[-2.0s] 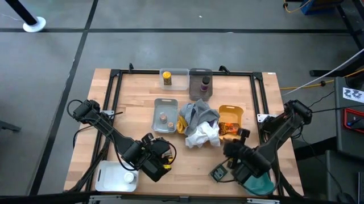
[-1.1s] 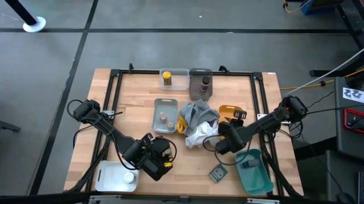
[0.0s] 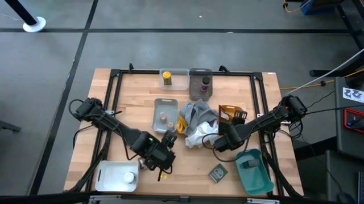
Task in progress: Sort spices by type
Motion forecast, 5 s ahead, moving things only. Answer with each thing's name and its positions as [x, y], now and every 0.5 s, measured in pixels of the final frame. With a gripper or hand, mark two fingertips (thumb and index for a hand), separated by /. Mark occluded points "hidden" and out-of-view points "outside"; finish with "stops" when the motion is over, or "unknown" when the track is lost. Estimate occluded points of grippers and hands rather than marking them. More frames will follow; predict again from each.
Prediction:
yellow-lidded spice jar: hidden hidden hidden hidden hidden [175, 154] [181, 155] [184, 136] [183, 105] [182, 74] [185, 73]
robot's left gripper: [172, 146]/[167, 154] [170, 150]/[162, 154] [170, 150]/[163, 154] [173, 151]/[166, 155] [173, 152]/[167, 158] [172, 149]/[168, 156] [177, 151]/[175, 157] [191, 136]/[190, 143] [187, 92]/[189, 98] [180, 75]/[184, 80] [185, 74]/[188, 78]
robot's right gripper: [235, 127]/[237, 121] [235, 127]/[237, 122] [231, 129]/[233, 124] [231, 130]/[233, 125] [232, 132]/[234, 126] [232, 132]/[234, 127] [226, 127]/[228, 121] [222, 112]/[225, 106] [221, 91]/[226, 86] [216, 87]/[219, 81] [198, 66]/[201, 61]

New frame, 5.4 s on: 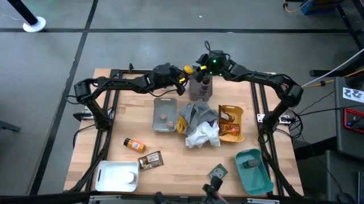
yellow-lidded spice jar: [187, 73] [185, 72] [184, 75] [184, 78] [184, 78] [184, 79] stops
hand on the right: [213, 198]/[217, 193] [205, 199]/[209, 194] [206, 199]/[209, 194] [206, 199]/[210, 194] [205, 200]/[209, 195] [205, 200]/[208, 195] [206, 200]/[210, 195] [210, 201]/[214, 196] outside outside outside
robot's left gripper: [186, 73]/[189, 78] [185, 72]/[188, 77] [185, 74]/[187, 78] [185, 76]/[187, 81] [185, 76]/[187, 81] [184, 76]/[187, 82] [185, 75]/[188, 82] [184, 70]/[188, 77] [162, 95]/[166, 103] [142, 125]/[143, 134] [127, 135]/[135, 138]
robot's right gripper: [193, 66]/[196, 62] [188, 71]/[190, 67] [188, 72]/[190, 68] [187, 74]/[190, 69] [187, 74]/[189, 70] [187, 75]/[189, 71] [187, 75]/[189, 71] [194, 70]/[197, 65] [200, 91]/[201, 85] [197, 117]/[197, 111] [199, 129]/[198, 122]

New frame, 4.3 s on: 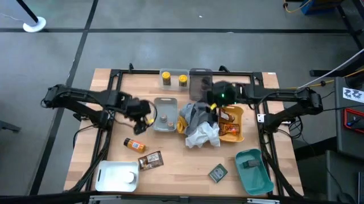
robot's left gripper: [145, 116]/[147, 124] [133, 129]/[138, 137] [128, 142]/[138, 142] [128, 146]/[137, 142] [129, 147]/[139, 144] [133, 148]/[142, 144] [132, 147]/[141, 144] [131, 146]/[140, 145] [133, 143]/[142, 143] [137, 141]/[142, 143] [141, 140]/[145, 142]
robot's right gripper: [198, 108]/[198, 102] [198, 126]/[198, 119] stops

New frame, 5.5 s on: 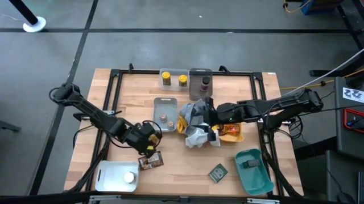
orange spice bottle with black cap: [153, 139] [166, 139] [171, 140] [173, 143] [174, 142] [175, 141] [175, 140] [175, 136] [179, 119] [188, 85] [193, 80]
robot's left gripper: [153, 140]/[156, 144] [168, 138]/[168, 144] [173, 139]/[172, 146] [175, 141]/[175, 148] [176, 140]/[175, 147] [176, 139]/[177, 146] [176, 139]/[176, 146] [177, 132]/[178, 143] [172, 125]/[174, 136] [167, 117]/[169, 127] [167, 111]/[169, 121]
robot's right gripper: [192, 125]/[192, 116] [185, 138]/[182, 125] [180, 142]/[177, 130] [180, 144]/[177, 132] [182, 146]/[179, 135] [177, 146]/[174, 135] [176, 145]/[173, 136] [175, 142]/[173, 133] [180, 120]/[179, 112] [190, 81]/[192, 74] [196, 74]/[199, 69]

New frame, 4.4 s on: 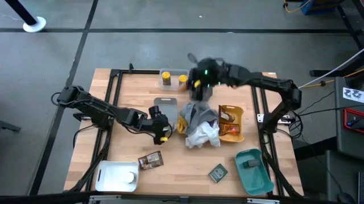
orange spice bottle with black cap: [187, 86] [192, 81] [195, 78] [195, 80] stops
robot's left gripper: [167, 118]/[169, 129] [167, 112]/[169, 122] [167, 109]/[169, 119] [167, 109]/[169, 119] [166, 108]/[168, 119] [163, 129]/[164, 140] [149, 150]/[151, 161] [147, 152]/[149, 163] [147, 152]/[149, 163] [146, 156]/[147, 162] [149, 158]/[149, 158]
robot's right gripper: [186, 88]/[188, 80] [196, 73]/[199, 67] [194, 80]/[197, 75] [194, 80]/[199, 73] [199, 76]/[204, 68] [194, 88]/[198, 78] [187, 124]/[188, 111] [191, 158]/[193, 143] [190, 175]/[193, 159] [185, 179]/[188, 164] [185, 180]/[187, 165]

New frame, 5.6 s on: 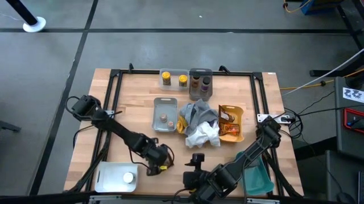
brown spice packet with white label: [162, 163] [172, 171] [176, 176] [176, 178] [176, 178] [184, 175] [205, 151] [227, 130] [230, 130] stops
robot's left gripper: [159, 160]/[159, 161] [169, 170]/[169, 170] [175, 175]/[175, 175] [175, 177]/[175, 177] [177, 177]/[176, 177] [181, 167]/[179, 171] [182, 150]/[180, 155] [171, 152]/[170, 158] [168, 155]/[167, 161] stops
robot's right gripper: [185, 180]/[186, 165] [182, 186]/[180, 171] [182, 186]/[180, 171] [179, 181]/[179, 171] [179, 179]/[179, 178] [188, 175]/[188, 174] [208, 153]/[208, 153] [228, 134]/[228, 133] [238, 133]/[238, 132] [235, 135]/[235, 133] [236, 139]/[239, 132]

